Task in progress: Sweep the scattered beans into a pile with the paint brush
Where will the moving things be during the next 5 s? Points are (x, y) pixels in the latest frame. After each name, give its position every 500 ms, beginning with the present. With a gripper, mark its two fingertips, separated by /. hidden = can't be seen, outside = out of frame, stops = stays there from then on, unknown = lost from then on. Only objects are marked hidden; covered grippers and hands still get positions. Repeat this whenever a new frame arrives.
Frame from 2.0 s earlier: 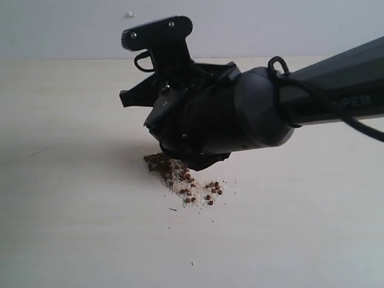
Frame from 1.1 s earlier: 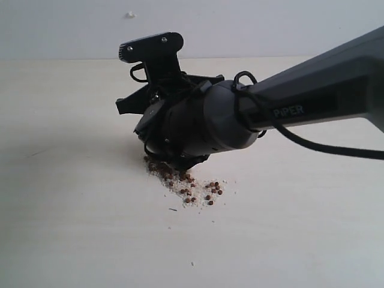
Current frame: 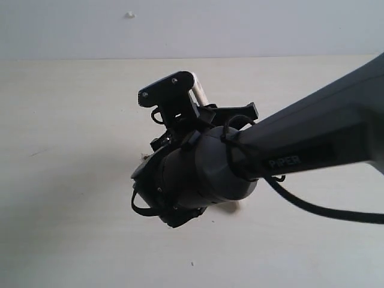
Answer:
wooden paint brush: (219, 153) (205, 139) (192, 126) (182, 137) (176, 164) (170, 192) (162, 221) (164, 228) (168, 227) (172, 187) (160, 162)
brown beans and white grains: (179, 178) (174, 178) (170, 178) (168, 178) (168, 178) (168, 178) (168, 178) (168, 178) (168, 178) (168, 178) (166, 173)
robot's right gripper: (207, 113)/(213, 111) (180, 112)/(186, 111) (177, 91)/(184, 90) (127, 63)/(134, 58) (100, 135)/(99, 124) (135, 169)/(135, 163) (125, 201)/(124, 194) (124, 200)/(125, 195) (126, 208)/(126, 201) (146, 164)/(146, 158) (134, 136)/(135, 131)

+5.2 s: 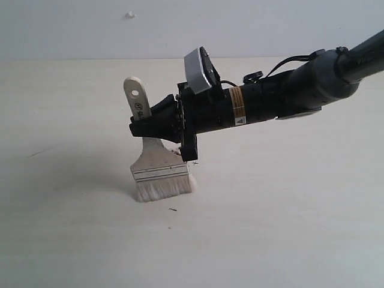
wooden paint brush: (156, 152) (154, 123) (206, 72) (192, 87) (173, 114) (196, 96) (220, 78) (289, 123) (269, 161) (248, 199) (248, 202)
robot's right gripper: (131, 129)/(132, 124) (124, 100)/(125, 95) (175, 35)/(180, 32) (170, 61)/(174, 57) (146, 88)/(150, 85) (144, 94)/(148, 91) (141, 52)/(147, 48) (257, 84)/(264, 83) (239, 143)/(245, 144) (230, 159)/(236, 161) (229, 163)/(235, 165)

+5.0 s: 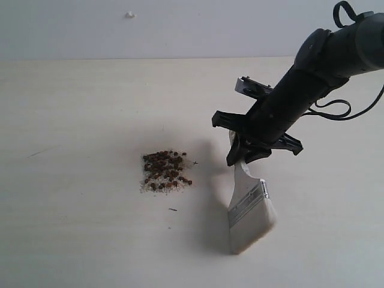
wooden paint brush: (248, 202) (271, 202) stops
robot's right gripper: (229, 163)/(235, 165) (246, 163)/(265, 166) (252, 114)/(274, 117) (339, 51)/(339, 51) outside outside outside outside outside stops

